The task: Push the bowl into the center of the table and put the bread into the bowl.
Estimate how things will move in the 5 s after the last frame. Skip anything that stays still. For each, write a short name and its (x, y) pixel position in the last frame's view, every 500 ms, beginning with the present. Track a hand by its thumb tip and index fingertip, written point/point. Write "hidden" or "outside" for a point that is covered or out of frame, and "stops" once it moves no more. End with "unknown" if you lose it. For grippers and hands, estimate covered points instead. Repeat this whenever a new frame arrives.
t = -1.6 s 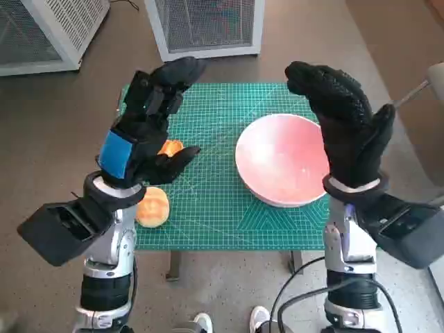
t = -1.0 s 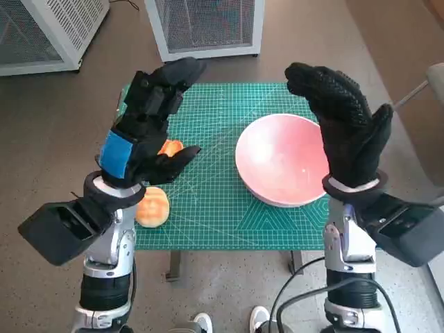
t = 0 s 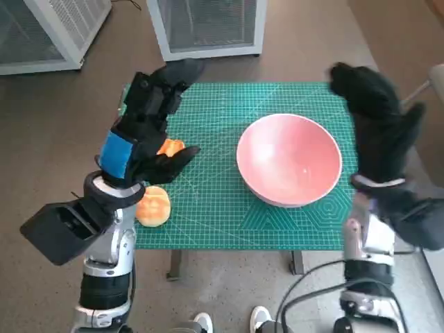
pink bowl: (287, 160) (287, 160) (287, 160) (286, 161) (278, 162) (259, 164) (243, 165) stops
hand on the left: (199, 148)/(202, 65) (199, 149)/(201, 65) (198, 149)/(201, 66) (196, 150)/(199, 68) (194, 153)/(196, 72) (190, 155)/(189, 73) (184, 157)/(176, 75) (179, 158)/(168, 76) (170, 149)/(163, 72) (161, 139)/(158, 69) (153, 136)/(156, 71)
hand on the right: (420, 105)/(336, 67) (416, 111)/(352, 85) (411, 117)/(368, 102) (390, 129)/(356, 122) (368, 129)/(336, 125) (348, 117)/(316, 113) (332, 108)/(300, 106) (335, 111)/(298, 105) (359, 122)/(296, 98) (382, 132)/(294, 91) (406, 144)/(293, 88)

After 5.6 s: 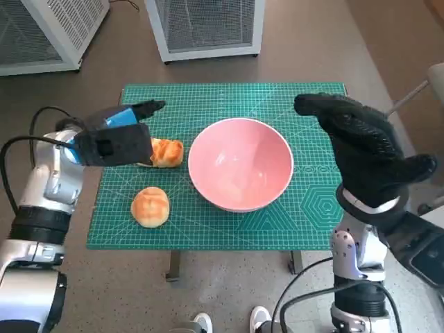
long bread loaf: (159, 153) (159, 153) (159, 153) (158, 154) (154, 153) (148, 136) (152, 105) (183, 103) (224, 128) (238, 154) (240, 171)
hand on the left: (152, 163)/(164, 103) (151, 175)/(162, 124) (151, 179)/(162, 133) (156, 174)/(170, 136) (153, 168)/(169, 140) (147, 150)/(161, 121) (150, 122)/(164, 89) (178, 121)/(195, 84) (214, 145)/(238, 112) (222, 165)/(254, 128) (209, 175)/(249, 121)
hand on the right: (434, 162)/(298, 102) (436, 164)/(299, 104) (437, 165)/(299, 105) (438, 166)/(299, 106) (438, 168)/(299, 107) (434, 168)/(298, 108) (432, 166)/(298, 108) (429, 165)/(297, 109) (430, 170)/(297, 112) (434, 177)/(302, 115) (435, 176)/(303, 115)

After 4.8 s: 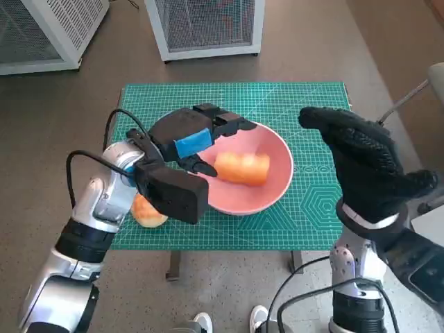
round bread bun: (151, 207) (151, 207) (151, 207) (151, 207) (151, 207) (151, 207) (151, 207) (151, 207) (151, 205) (152, 202) (150, 180)
hand on the left: (216, 173)/(255, 126) (198, 176)/(238, 115) (173, 182)/(210, 109) (146, 198)/(177, 122) (139, 215)/(168, 143) (137, 223)/(166, 153) (139, 226)/(166, 164) (145, 226)/(167, 176) (148, 223)/(169, 182) (150, 220)/(170, 184) (147, 199)/(168, 163)
hand on the right: (436, 178)/(303, 115) (434, 175)/(302, 115) (435, 173)/(303, 115) (437, 171)/(304, 115) (434, 166)/(302, 114) (435, 164)/(303, 114) (435, 163)/(303, 113) (436, 162)/(304, 113) (436, 161)/(303, 113) (435, 161)/(303, 114) (433, 159)/(302, 113)

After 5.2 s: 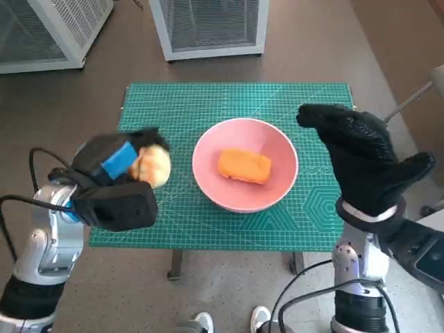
round bread bun: (149, 166) (200, 140) (243, 144) (245, 148) (245, 156) (243, 167) (241, 178) (238, 187) stops
hand on the left: (144, 186)/(166, 148) (192, 157)/(222, 119) (230, 158)/(267, 124) (234, 168)/(269, 123) (234, 167)/(262, 111) (231, 161)/(249, 90) (227, 153)/(237, 73) (215, 145)/(215, 58) (194, 138)/(180, 36) (181, 155)/(168, 53) (183, 155)/(171, 53)
hand on the right: (432, 158)/(301, 112) (422, 159)/(296, 115) (425, 160)/(297, 115) (427, 162)/(299, 115) (426, 161)/(301, 114) (425, 158)/(301, 113) (424, 155)/(301, 111) (426, 150)/(302, 106) (432, 142)/(305, 96) (419, 122)/(301, 70) (402, 112)/(296, 64)

